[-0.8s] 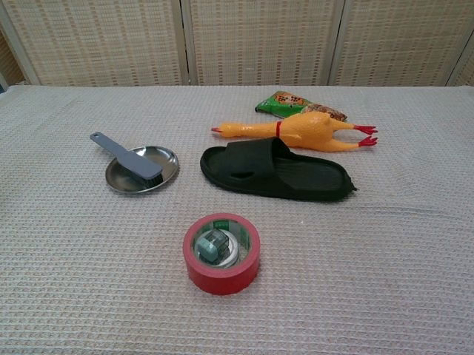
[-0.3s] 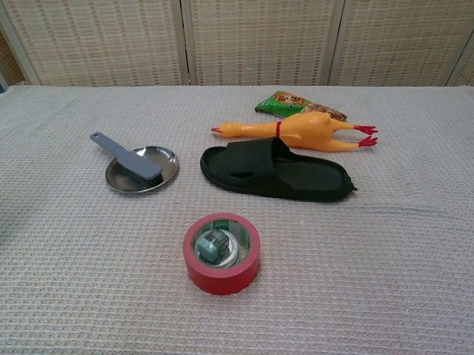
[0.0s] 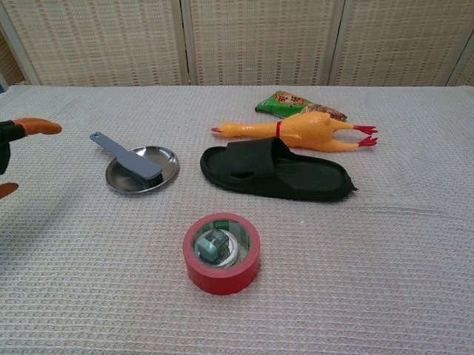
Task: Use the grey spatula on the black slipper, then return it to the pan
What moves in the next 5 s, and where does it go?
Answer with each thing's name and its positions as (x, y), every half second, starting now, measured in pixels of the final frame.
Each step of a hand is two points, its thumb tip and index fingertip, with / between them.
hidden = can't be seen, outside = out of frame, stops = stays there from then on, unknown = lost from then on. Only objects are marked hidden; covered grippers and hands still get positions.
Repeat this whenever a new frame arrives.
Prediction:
grey brush (spatula): (130, 159) (130, 159) (130, 159) (128, 160) (123, 160) (118, 158) (116, 139) (136, 122) (165, 133) (197, 137) (225, 146)
left robot hand: (17, 186)/(61, 129) (89, 182)/(132, 144) (110, 176)/(150, 147) (122, 173)/(155, 153) (120, 173)/(144, 159) (117, 171)/(139, 156) (113, 150)/(134, 134) (134, 131)/(153, 114) (164, 141)/(180, 123) (196, 146)/(213, 128) (222, 155)/(239, 136)
right robot hand: outside outside outside outside outside outside (443, 183)/(385, 134) (394, 200)/(341, 160) (380, 214)/(329, 178) (376, 216)/(324, 182) (375, 216)/(323, 182)

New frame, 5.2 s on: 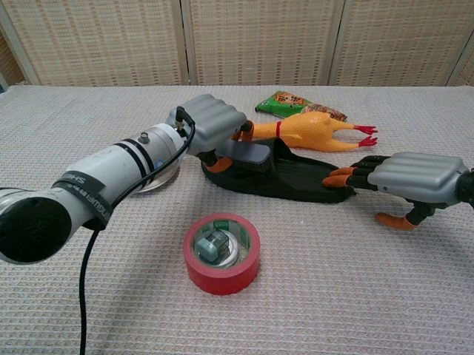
grey brush (spatula): (234, 152) (218, 145) (241, 149) (224, 145) (234, 148) (224, 146) (168, 139) (113, 158) (107, 163) (95, 167) (92, 167)
black slipper: (276, 172) (278, 171) (280, 171) (281, 171) (288, 173) stops
left robot hand: (230, 160)/(247, 141) (215, 155)/(230, 137) (235, 160)/(251, 141) (222, 155)/(238, 137) (232, 159)/(247, 140) (218, 156)/(235, 139) (164, 149)/(180, 131) (110, 167)/(128, 149) (107, 173)/(139, 146) (125, 169)/(161, 138) (124, 160)/(163, 120)
right robot hand: (376, 217)/(323, 183) (379, 213)/(326, 180) (381, 214)/(328, 180) (385, 213)/(331, 179) (387, 212)/(333, 177) (389, 208)/(335, 174) (389, 203)/(336, 168) (393, 191)/(338, 154) (420, 127)/(363, 67) (444, 120)/(385, 55) (465, 109)/(407, 38)

